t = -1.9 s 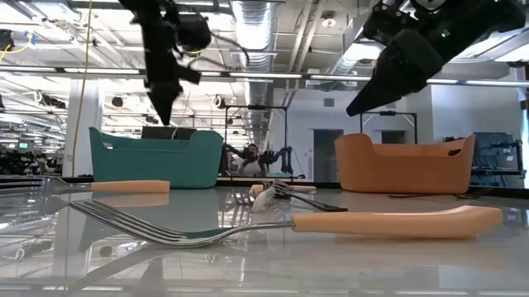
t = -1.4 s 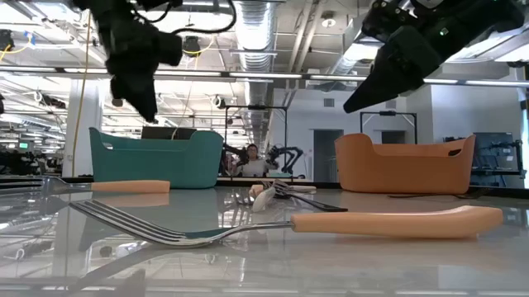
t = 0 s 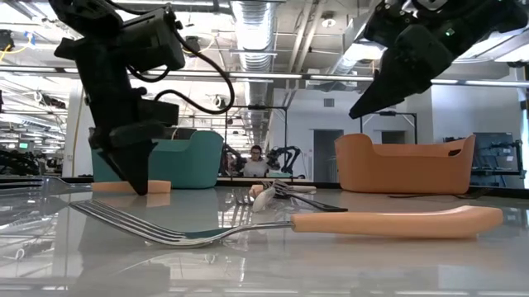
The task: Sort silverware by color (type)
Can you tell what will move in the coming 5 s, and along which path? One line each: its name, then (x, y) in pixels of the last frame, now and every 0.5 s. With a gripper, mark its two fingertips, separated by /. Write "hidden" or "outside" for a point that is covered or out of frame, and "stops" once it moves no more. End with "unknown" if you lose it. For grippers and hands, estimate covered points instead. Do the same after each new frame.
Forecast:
orange-handled fork: (85, 186) (141, 136) (178, 104) (202, 82) (226, 61) (242, 57) (258, 53) (274, 49) (345, 76) (388, 96) (402, 121)
robot's left gripper: (134, 196)/(141, 199) (174, 158)/(175, 158) (215, 95)/(216, 94) (246, 60)/(246, 58) (250, 41)/(250, 39) (248, 49)/(248, 47) (249, 48)/(249, 46) (238, 70)/(241, 57) (214, 86)/(221, 76) (208, 89)/(214, 82) (220, 83)/(222, 73)
robot's right gripper: (352, 113)/(351, 117) (350, 111)/(350, 115) (318, 92)/(320, 94) (294, 52)/(297, 67) (278, 37)/(283, 56) (250, 15)/(253, 35) (241, 26)/(242, 33) (279, 31)/(280, 36) (348, 57)/(350, 61) (390, 97)/(393, 100) (393, 112)/(397, 114)

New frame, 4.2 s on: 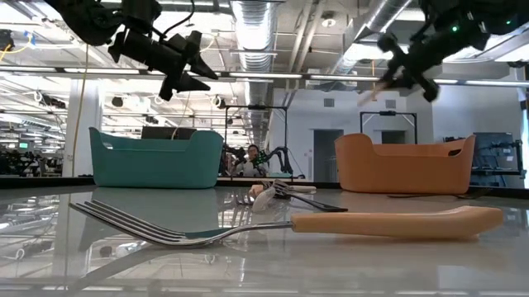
orange-handled fork: (378, 88) (398, 102) (403, 129) hidden hidden hidden hidden hidden hidden hidden hidden
thin black fork: (440, 196) (440, 196) (440, 196) (440, 196) (440, 196) (440, 196) (440, 196) (444, 196) (410, 151) hidden hidden
robot's left gripper: (209, 88)/(215, 79) (212, 89)/(217, 81) (225, 77)/(225, 65) (234, 71)/(234, 58) (233, 79)/(237, 69) (229, 88)/(235, 77) (232, 84)/(236, 74) (233, 82)/(237, 72) (222, 95)/(227, 82) (224, 90)/(226, 79) (230, 80)/(231, 69)
robot's right gripper: (375, 84)/(378, 88) (397, 97)/(401, 99) (397, 127)/(414, 134) (397, 96)/(420, 102) (376, 72)/(378, 91) (420, 167)/(403, 170) (455, 198)/(433, 195) (444, 199)/(438, 198) (409, 170)/(409, 170) (410, 34)/(410, 35) outside

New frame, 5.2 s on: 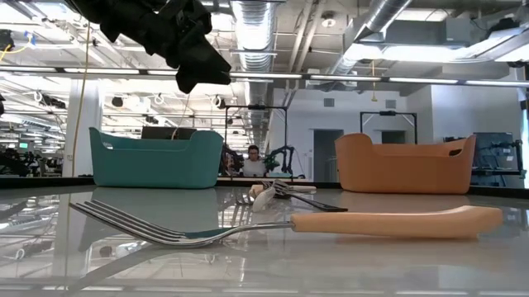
white-handled fork: (268, 195) (268, 195) (268, 195) (268, 195) (268, 195) (268, 195) (268, 195) (268, 195) (268, 195) (266, 195) (250, 195)
orange-handled fork: (252, 193) (252, 193) (252, 193) (252, 193) (252, 193) (252, 193) (252, 193) (252, 193) (252, 193) (252, 193) (241, 193)
robot's left gripper: (230, 80)/(231, 69) (230, 82)/(232, 70) (232, 81)/(236, 69) (228, 87)/(235, 75) (199, 118)/(209, 108) (186, 126)/(192, 120) (247, 115)/(248, 105) (273, 149)/(286, 141) (277, 149)/(292, 145) (272, 168)/(288, 167) (260, 186)/(273, 188)
robot's right gripper: outside outside outside (451, 11)/(456, 39) (335, 63)/(341, 79) (328, 144)/(346, 155) (373, 129)/(396, 140) (439, 98)/(438, 102) (432, 69)/(427, 78) (426, 69)/(423, 79) (422, 72)/(419, 81)

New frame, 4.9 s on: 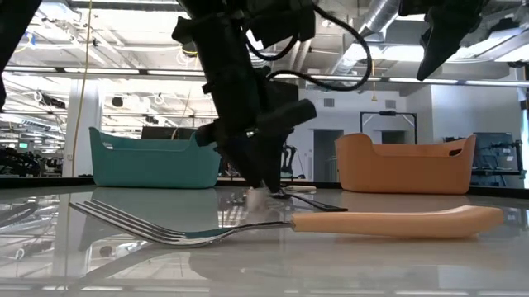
white-handled fork: (261, 196) (218, 193) (222, 195) (222, 195) (222, 195) (220, 195) (225, 175) (237, 126) (239, 119) (239, 122) (231, 120)
orange-handled fork: (250, 194) (214, 192) (201, 191) stops
thin black fork: (308, 200) (319, 200) stops
robot's left gripper: (263, 185)/(278, 186) (263, 176)/(263, 176) (239, 55)/(239, 55) (185, 77)/(185, 77) (186, 86)/(186, 86) (185, 68)/(185, 68) (190, 56)/(191, 51) (219, 99)/(229, 80) (217, 128)/(226, 115) (220, 129)/(221, 127) (217, 132)/(217, 131)
robot's right gripper: (423, 71)/(419, 81) (407, 67)/(408, 78) (371, 57)/(380, 74) (313, 79)/(317, 96) (290, 168)/(283, 167) (273, 198)/(271, 195) (277, 175)/(277, 175) (283, 131)/(283, 131) (287, 135)/(287, 135) (288, 136)/(288, 137) (289, 137)/(292, 141)

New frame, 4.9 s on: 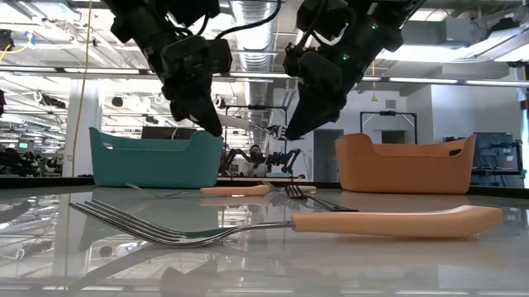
white-handled fork: (240, 125) (197, 103) (166, 127) hidden hidden hidden hidden hidden hidden hidden hidden
orange-handled fork: (201, 191) (201, 191) (201, 191) (201, 191) (201, 191) (201, 191) (201, 191) (214, 192) (235, 192) (320, 71) (382, 75)
robot's left gripper: (221, 131)/(221, 131) (179, 105)/(179, 105) (152, 126)/(152, 126) (141, 153)/(141, 154) (137, 120)/(140, 124) (188, 63)/(193, 45) (186, 40)/(190, 18) (189, 32)/(190, 9) (217, 14)/outside (221, 24)/(217, 8) (245, 38)/(239, 15)
robot's right gripper: (288, 136)/(289, 138) (297, 100)/(305, 113) (290, 90)/(302, 107) (301, 83)/(313, 104) (319, 98)/(319, 113) (266, 105)/(260, 112) (213, 162)/(209, 161) (223, 210)/(223, 208) (231, 193)/(233, 193) (300, 78)/(302, 80) (372, 82)/(372, 81)

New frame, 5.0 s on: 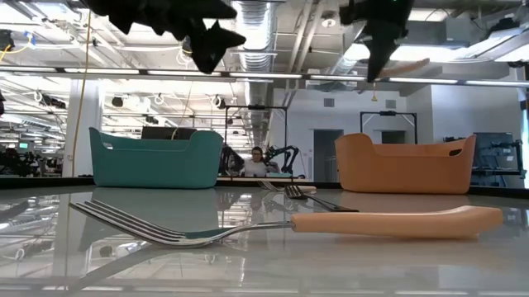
orange-handled fork: (382, 75) (404, 120) (408, 147) hidden hidden hidden hidden hidden hidden hidden hidden
thin black fork: (318, 200) (318, 200) (318, 200) (318, 200) (318, 200) (318, 200) (318, 200) (314, 202) (291, 196) (231, 106) (215, 64)
robot's left gripper: (245, 38)/(239, 15) (251, 37)/(250, 14) (254, 35)/(258, 13) (247, 54)/(250, 35) (274, 96)/(266, 89) (319, 159)/(306, 162) (310, 191)/(292, 197) (269, 218)/(258, 220) (259, 188)/(258, 188) (223, 108)/(223, 108) (193, 72)/(193, 72)
robot's right gripper: (372, 82)/(372, 81) (392, 129)/(391, 128) (398, 156)/(397, 155) (400, 131)/(400, 130) (389, 80)/(394, 92) (405, 63)/(409, 78) (406, 59)/(415, 76) (392, 44)/(400, 67) (392, 47)/(397, 67) (372, 61)/(378, 74) (255, 25)/(266, 51)

